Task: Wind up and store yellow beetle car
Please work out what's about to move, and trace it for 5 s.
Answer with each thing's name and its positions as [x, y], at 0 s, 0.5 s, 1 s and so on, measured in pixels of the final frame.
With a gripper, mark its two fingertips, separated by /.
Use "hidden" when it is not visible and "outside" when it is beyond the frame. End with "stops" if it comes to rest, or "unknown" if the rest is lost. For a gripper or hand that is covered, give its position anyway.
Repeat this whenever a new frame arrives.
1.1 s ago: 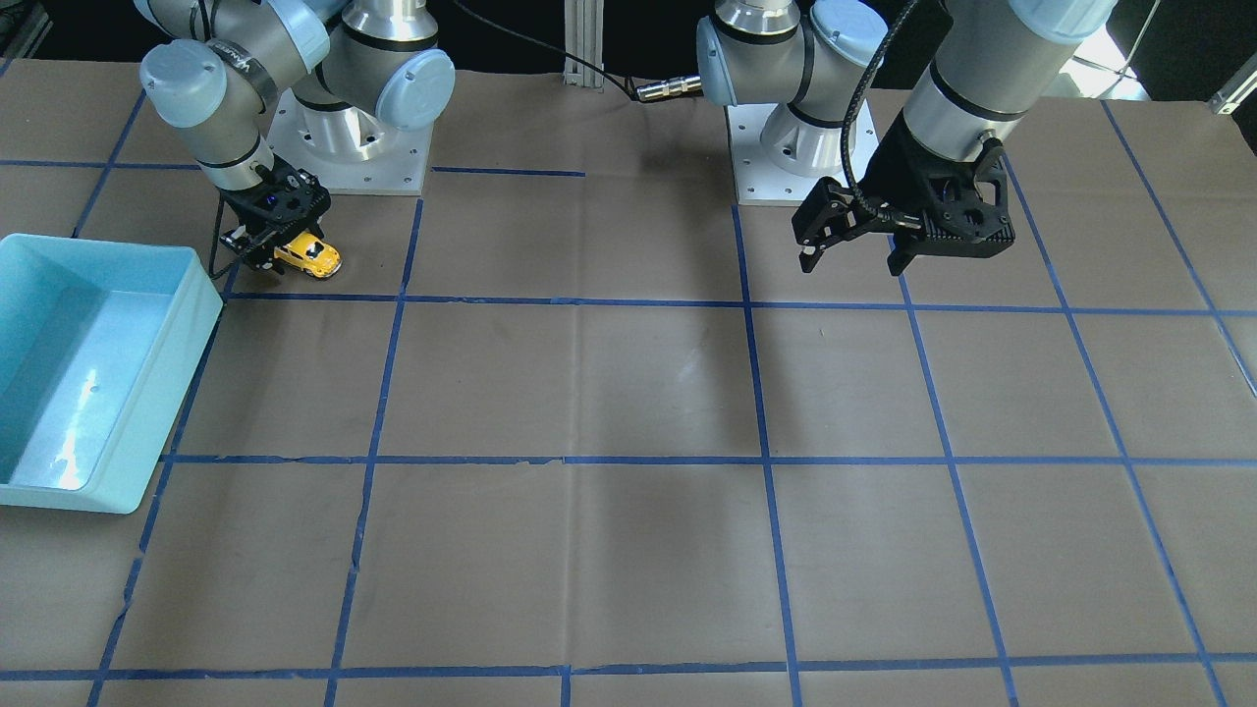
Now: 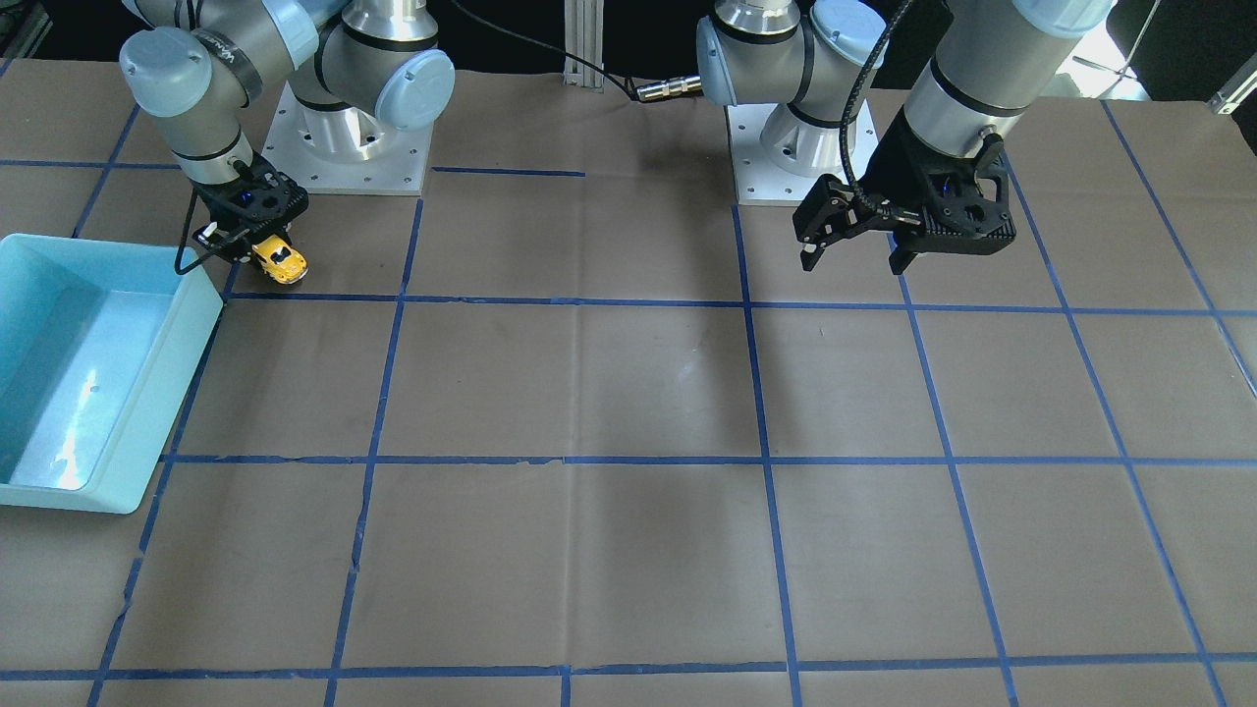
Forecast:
yellow beetle toy car: [277, 257] [273, 254] [256, 237] [207, 245] [147, 263] [87, 282] [87, 312] [91, 344] [94, 365] stops
robot's right gripper: [289, 247]/[263, 267] [283, 241]/[257, 262] [261, 217]/[235, 241] [223, 194]/[194, 219] [152, 229]/[122, 257] [97, 270]/[69, 301] [86, 318]/[63, 350] [100, 345]/[82, 377] [106, 349]/[87, 385] [98, 328]/[64, 391] [106, 290]/[47, 348]

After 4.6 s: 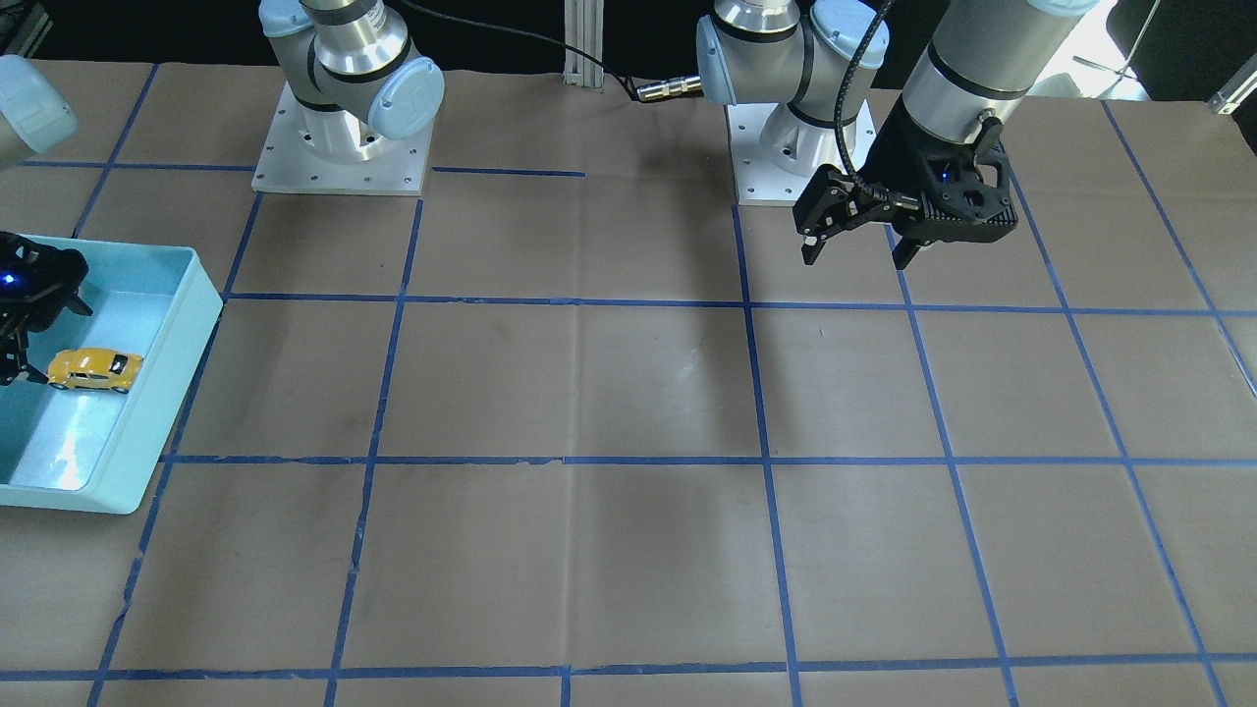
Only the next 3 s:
robot's right gripper: [91, 322]/[51, 384] [122, 284]/[55, 339] [167, 294]/[82, 333] [247, 288]/[154, 306] [357, 248]/[258, 255] [389, 242]/[291, 250] [403, 240]/[306, 249]

